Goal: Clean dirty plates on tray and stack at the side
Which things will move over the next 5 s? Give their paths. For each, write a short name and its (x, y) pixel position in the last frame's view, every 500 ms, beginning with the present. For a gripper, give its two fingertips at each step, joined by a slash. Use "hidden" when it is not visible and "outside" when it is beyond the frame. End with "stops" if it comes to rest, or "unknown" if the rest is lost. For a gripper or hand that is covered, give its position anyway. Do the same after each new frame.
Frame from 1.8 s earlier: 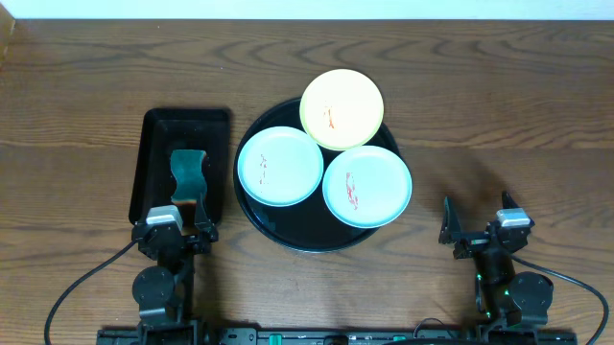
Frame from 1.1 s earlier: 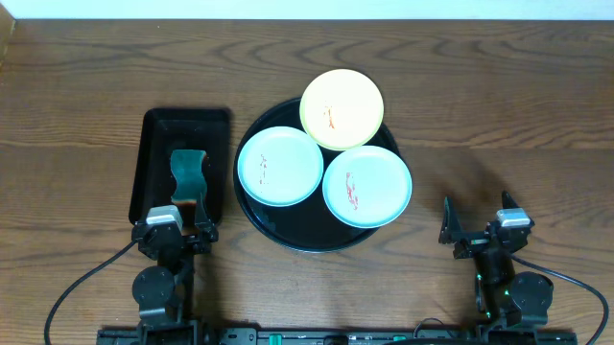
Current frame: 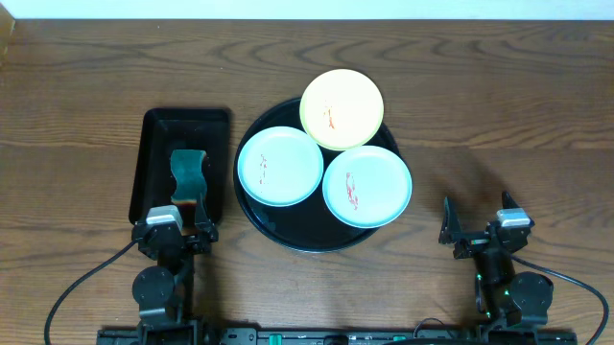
robot's left gripper: (157, 198)/(200, 195) (157, 198)/(200, 194) (149, 189)/(194, 184) (149, 151)/(195, 147) (150, 144)/(194, 137) (162, 151)/(202, 144) (153, 151)/(194, 146) (143, 153)/(185, 146) stops
robot's right gripper: (449, 198)/(501, 193) (449, 197)/(502, 192) (465, 187)/(522, 181) (452, 156)/(507, 145) (442, 130)/(491, 125) (378, 129)/(412, 124) (322, 133)/(341, 131) (314, 155)/(328, 155) (309, 162)/(316, 162) (307, 157)/(318, 156) (316, 157)/(327, 156)

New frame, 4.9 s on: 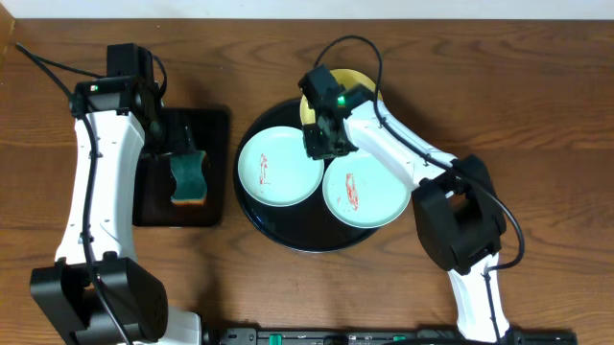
robot's left gripper: (143, 152)/(185, 145) (144, 152)/(186, 145) (165, 159)/(199, 153) (173, 173)/(200, 170) (174, 175)/(207, 173) (178, 183)/(210, 180) (178, 173)/(207, 169) (185, 180)/(209, 177) (183, 173)/(207, 169) (182, 174)/(209, 168) (194, 171)/(197, 170)

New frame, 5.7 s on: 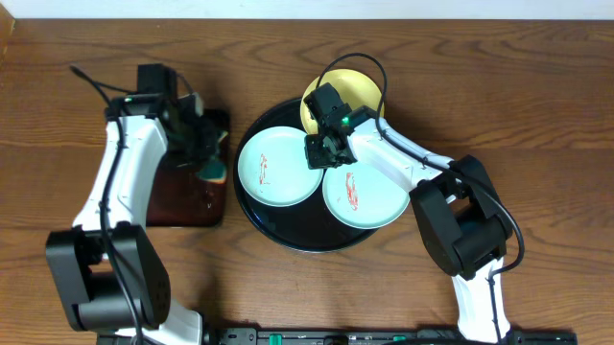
green sponge: (212, 157) (255, 160) (268, 153) (265, 169) (270, 167) (276, 166) (281, 165) (272, 172) (271, 170) (267, 164) (269, 175)
yellow plate: (342, 109) (342, 109) (348, 112) (334, 108) (336, 109) (338, 110) (341, 110) (333, 108) (328, 107) stops
robot's left gripper: (216, 152)/(219, 152) (258, 158)/(261, 158) (269, 148)/(272, 148) (267, 176)/(269, 176) (272, 172)/(274, 172) (265, 170)/(268, 170) (283, 165)/(285, 164) (257, 168)/(260, 168) (285, 171)/(288, 171) (261, 165)/(264, 164) (269, 182)/(271, 182)

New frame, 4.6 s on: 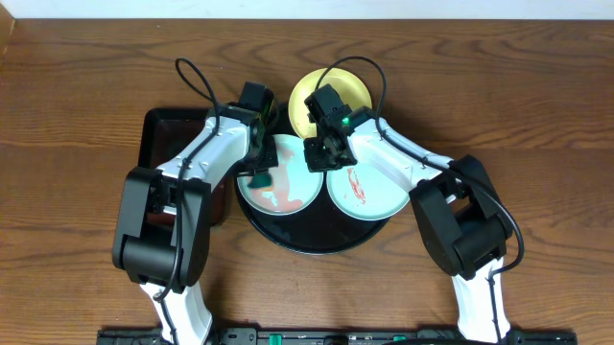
green sponge: (262, 166) (271, 177) (269, 160) (247, 155) (225, 144) (217, 139) stops
light blue plate: (280, 174) (281, 176) (280, 174) (280, 174) (279, 175) (289, 164) (299, 148) (306, 135) (335, 126) (371, 117) (406, 109)
robot's left gripper: (254, 169)/(257, 169) (277, 180)/(280, 180) (266, 158)/(269, 158) (244, 160)/(246, 159) (217, 134)/(220, 133) stops
robot's right gripper: (317, 164)/(318, 164) (317, 164)/(318, 164) (317, 164)/(318, 164) (317, 164)/(318, 164) (317, 165)/(317, 165) (322, 150)/(322, 150) (341, 132)/(341, 132) (343, 123)/(343, 123) (344, 122)/(344, 122) (348, 131)/(348, 131) (452, 108)/(452, 108)

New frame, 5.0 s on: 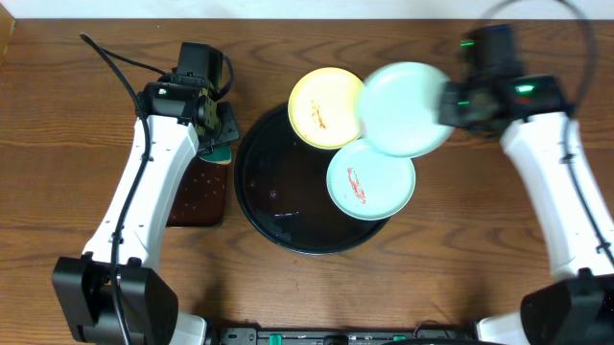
green sponge: (217, 139) (217, 139) (217, 139) (217, 139) (217, 139) (217, 139) (217, 139) (217, 139) (235, 150) (258, 163) (281, 177)
light blue plate: (406, 109) (462, 132) (454, 149) stops
light blue plate: (371, 178) (371, 178) (371, 178) (371, 178) (371, 178) (371, 178) (355, 186) (326, 196) (318, 198) stops
robot's left gripper: (213, 133)/(216, 133) (213, 133)/(216, 133) (213, 133)/(216, 133) (213, 133)/(216, 133) (213, 133)/(216, 133) (213, 133)/(216, 133) (213, 133)/(216, 133) (213, 133)/(216, 133) (219, 134)/(222, 133) (252, 156)/(255, 155) (290, 185)/(293, 185)
robot's right gripper: (452, 108)/(452, 108) (506, 145)/(506, 145) (487, 169)/(497, 173) (476, 142)/(495, 149) (411, 151)/(429, 151) (410, 164)/(412, 164) (403, 176)/(403, 176) (360, 190)/(361, 190) (355, 193)/(365, 193) (355, 197)/(355, 197) (355, 197)/(355, 197)

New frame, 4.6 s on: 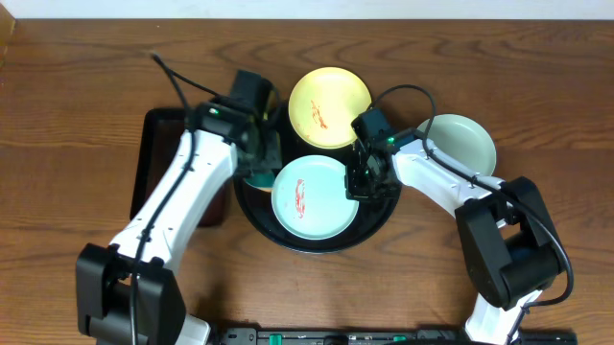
green sponge: (263, 166) (286, 180) (308, 194) (308, 199) (293, 198) (300, 192) (307, 190) (291, 200) (313, 196) (289, 181) (260, 183)
light blue plate: (315, 197) (315, 197) (315, 197) (312, 197) (307, 196) (305, 196) stops
yellow plate: (330, 107) (330, 107) (330, 107) (326, 108) (320, 109) stops
robot's left gripper: (263, 161)/(266, 161) (292, 190)/(295, 190) (310, 205)/(312, 205) (313, 188)/(315, 188) (281, 194)/(284, 194) (309, 203)/(311, 204) (291, 182)/(293, 182) (282, 201)/(285, 201) (315, 196)/(317, 197) (281, 181)/(284, 182) (256, 179)/(259, 180)

